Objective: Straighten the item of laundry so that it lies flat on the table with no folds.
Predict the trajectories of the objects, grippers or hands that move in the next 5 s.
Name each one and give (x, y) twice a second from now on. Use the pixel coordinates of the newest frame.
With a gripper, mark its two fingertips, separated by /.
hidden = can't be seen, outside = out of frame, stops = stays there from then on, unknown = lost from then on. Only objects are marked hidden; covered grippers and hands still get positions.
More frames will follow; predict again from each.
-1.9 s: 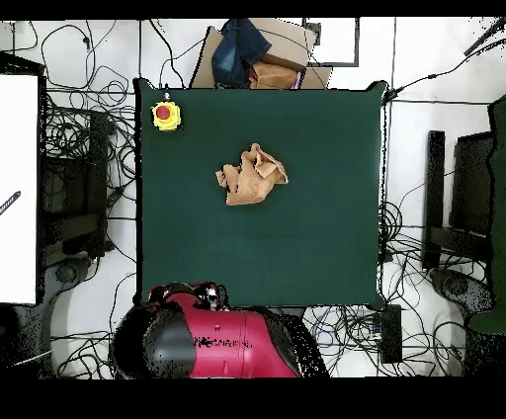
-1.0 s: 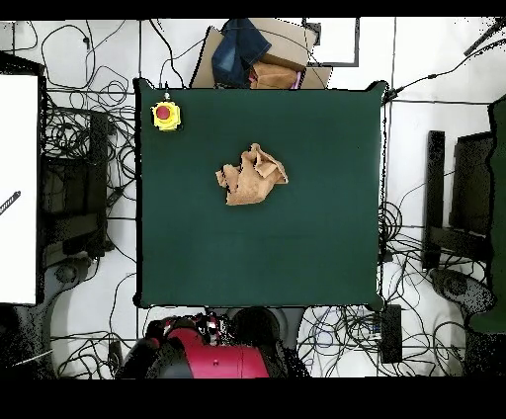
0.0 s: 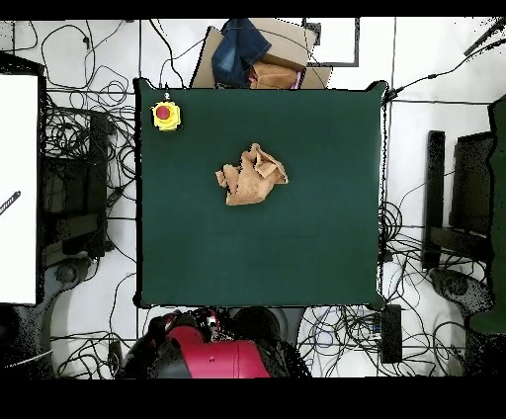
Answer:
gripper: (192, 310)/(210, 306) (195, 285)/(212, 281) (198, 267)/(216, 263) (189, 214)/(205, 210) (189, 168)/(205, 164) (191, 160)/(207, 157) (199, 161)/(215, 157) (216, 156)/(232, 152) (238, 156)/(253, 152) (238, 159)/(253, 155) (236, 170)/(251, 166)

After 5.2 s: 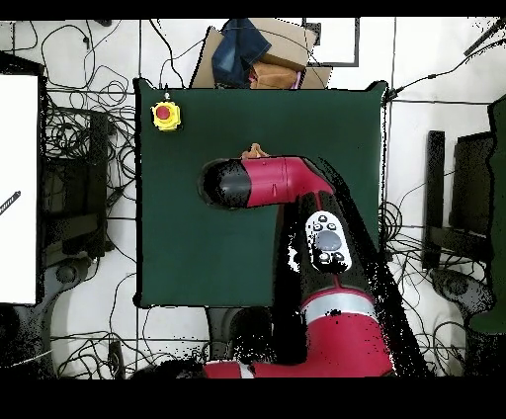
gripper: (235, 174)/(250, 170) (233, 180)/(248, 175) (233, 178)/(248, 174) (232, 174)/(246, 171) (230, 180)/(244, 176) (228, 187)/(242, 183) (227, 194)/(240, 191) (227, 199)/(241, 195) (228, 199)/(241, 195) (235, 189)/(248, 186) (254, 166)/(267, 163)

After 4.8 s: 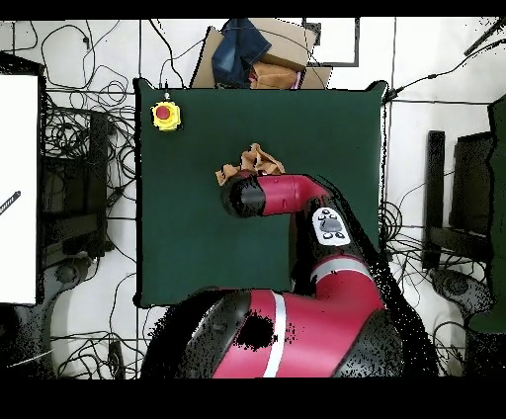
gripper: (244, 177)/(258, 174) (259, 162)/(273, 159) (258, 167)/(271, 164) (253, 168)/(266, 165) (249, 170)/(262, 167) stops

